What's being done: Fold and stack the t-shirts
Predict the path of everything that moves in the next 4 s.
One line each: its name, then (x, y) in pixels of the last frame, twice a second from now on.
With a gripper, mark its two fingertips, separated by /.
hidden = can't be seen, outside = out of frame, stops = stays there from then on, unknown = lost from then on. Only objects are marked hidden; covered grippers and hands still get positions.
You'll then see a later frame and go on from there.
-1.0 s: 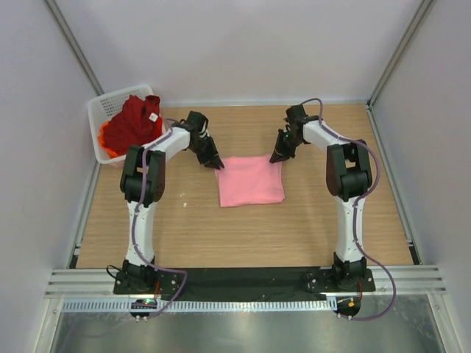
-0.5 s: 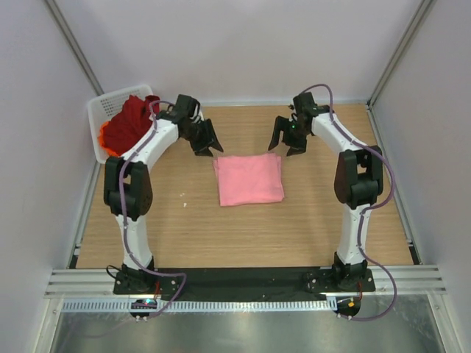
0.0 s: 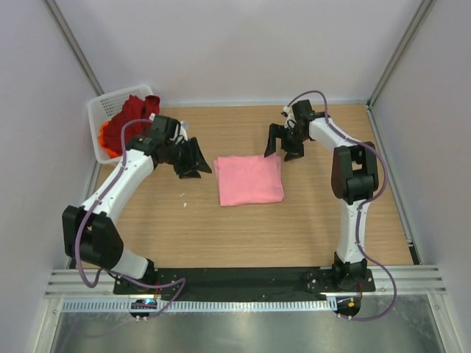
folded pink t-shirt: (250, 180) (250, 180) (253, 178) (290, 159) (320, 142) (330, 134) (336, 127) (338, 125) (339, 124)
robot's left gripper: (201, 176)/(211, 171) (199, 181)/(208, 176) (200, 181)/(209, 176) (196, 196)/(204, 191) (196, 198)/(204, 194) (199, 194)/(207, 190) (204, 195)/(212, 192) (207, 195)/(215, 191) (209, 190)/(217, 187)
robot's right gripper: (266, 156)/(284, 160) (261, 163)/(277, 166) (271, 167)/(271, 167) (308, 137)/(308, 137) (342, 129)/(342, 129) (352, 118)/(353, 118) (359, 116)/(359, 116) (361, 114)/(361, 114) (358, 113)/(378, 117)

